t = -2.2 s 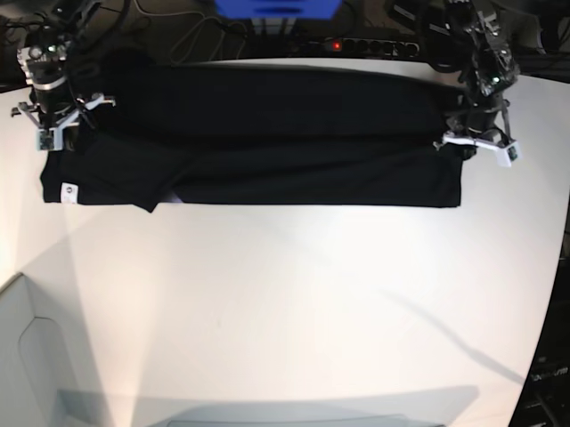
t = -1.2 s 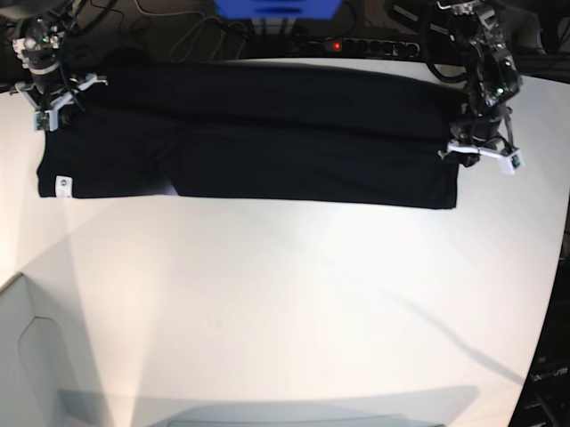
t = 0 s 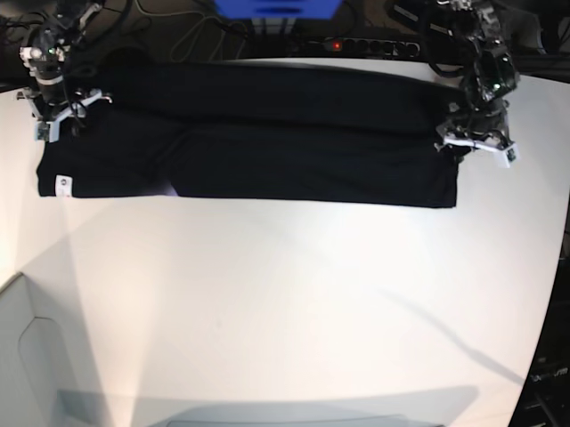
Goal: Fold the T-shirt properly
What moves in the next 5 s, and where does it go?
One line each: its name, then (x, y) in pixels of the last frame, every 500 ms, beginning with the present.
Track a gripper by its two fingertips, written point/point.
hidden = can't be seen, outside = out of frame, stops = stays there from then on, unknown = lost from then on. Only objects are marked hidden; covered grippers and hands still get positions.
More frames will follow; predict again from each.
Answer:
black T-shirt with sun print: (249, 133) (248, 138) (247, 143) (246, 146) (236, 149) (211, 152) (200, 155) (197, 155) (197, 155) (200, 156) (203, 157)
robot's left gripper: (473, 154)/(453, 165) (468, 155)/(448, 165) (456, 153)/(445, 158) (449, 155)/(447, 155) (402, 181)/(400, 182) (275, 181)/(272, 181) (218, 188)/(215, 187) (206, 196)/(203, 195) (203, 198)/(180, 185) (263, 193)/(237, 178) (215, 157)/(196, 140)
robot's right gripper: (81, 134)/(65, 133) (80, 144)/(65, 143) (78, 153)/(62, 153) (85, 162)/(69, 163) (86, 163)/(70, 163) (91, 166)/(76, 166) (96, 168)/(80, 169) (96, 168)/(80, 169) (96, 168)/(80, 169) (99, 173)/(83, 174) (104, 177)/(87, 178)

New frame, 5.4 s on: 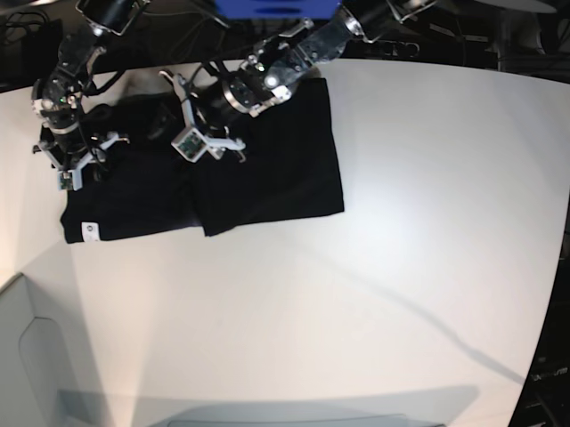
black T-shirt with sun print: (205, 158) (201, 158) (198, 157) (197, 157) (199, 156) (205, 156) (239, 156) (264, 158) (271, 158) (280, 155) (281, 154)
robot's left gripper: (177, 156)/(158, 136) (328, 183)/(307, 179) (322, 187)/(300, 183) (322, 193)/(301, 188) (332, 203)/(311, 200) (364, 190)/(343, 191) (352, 201)/(332, 201) (354, 202)/(334, 202) (395, 174)/(376, 176) (422, 167)/(407, 169) (458, 166)/(443, 170)
robot's right gripper: (103, 177)/(87, 178) (83, 203)/(61, 203) (78, 195)/(57, 194) (84, 187)/(64, 186) (81, 185)/(78, 185) (81, 205)/(77, 205) (231, 192)/(227, 195) (316, 175)/(313, 178) (331, 174)/(328, 177) (352, 154)/(338, 173) (319, 183)/(297, 205)

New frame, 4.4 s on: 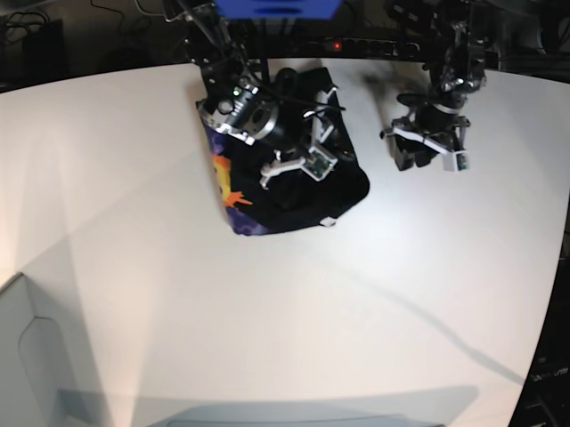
robot's left gripper: (418, 167)/(402, 169) (457, 165)/(441, 169) (458, 167)/(443, 171) (459, 167)/(444, 171) (458, 166)/(443, 170) (459, 168)/(443, 172) (493, 178)/(478, 184) (505, 172)/(492, 179) (527, 166)/(518, 176) (527, 162)/(518, 172) (473, 139)/(453, 156)
robot's right gripper: (350, 155)/(340, 168) (319, 187)/(296, 209) (325, 128)/(311, 151) (320, 158)/(303, 184) (293, 174)/(276, 196) (303, 158)/(302, 160) (330, 95)/(327, 103) (321, 97)/(311, 119) (330, 135)/(319, 154) (342, 123)/(333, 143) (232, 152)/(208, 173)

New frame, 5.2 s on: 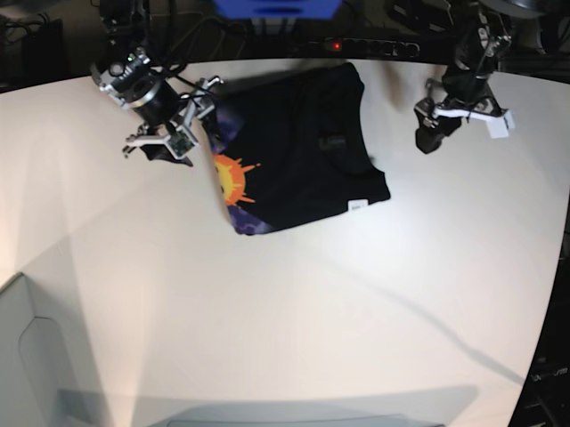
black T-shirt with sun print: (287, 149) (282, 148) (269, 146) (265, 145) (264, 145) (260, 164) (224, 183) (194, 181) (194, 181) (196, 181) (201, 182)
robot's left gripper: (444, 133)/(423, 148) (389, 126)/(362, 136) (372, 117)/(345, 125) (337, 126)/(309, 129) (326, 127)/(302, 133) (314, 157)/(309, 157) (256, 219)/(252, 214) (206, 246)/(206, 224) (251, 296)/(230, 254) (323, 186)/(290, 162) (289, 216)/(260, 201)
robot's right gripper: (219, 140)/(194, 160) (211, 128)/(186, 144) (190, 135)/(164, 149) (185, 144)/(157, 159) (184, 146)/(157, 160) (136, 181)/(107, 188) (112, 183)/(82, 186) (98, 177)/(70, 179) (74, 217)/(46, 217) (92, 204)/(66, 204) (122, 162)/(96, 165)

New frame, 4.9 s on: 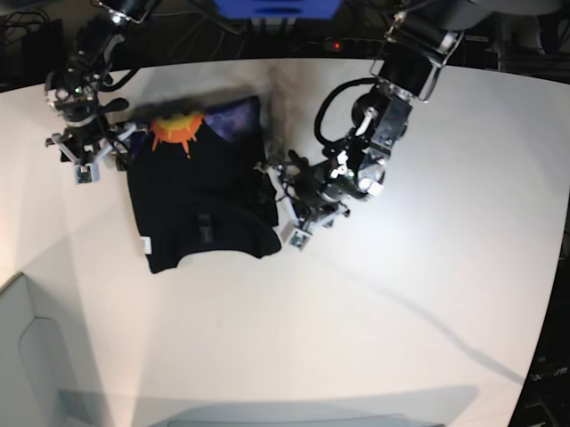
robot's left gripper: (292, 210)/(263, 194) (327, 240)/(293, 228) (308, 207)/(276, 199) (285, 223)/(256, 221) (306, 220)/(294, 221) (313, 218)/(311, 218) (304, 227)/(295, 231) (347, 242)/(337, 245) (480, 204)/(469, 208) (551, 93)/(551, 93) (488, 8)/(488, 8)
robot's right gripper: (123, 168)/(97, 171) (120, 166)/(90, 170) (173, 166)/(144, 175) (194, 176)/(164, 188) (194, 174)/(165, 185) (221, 177)/(192, 191) (241, 164)/(213, 180) (186, 154)/(158, 163) (142, 171)/(112, 176) (95, 75)/(94, 75) (138, 1)/(136, 2)

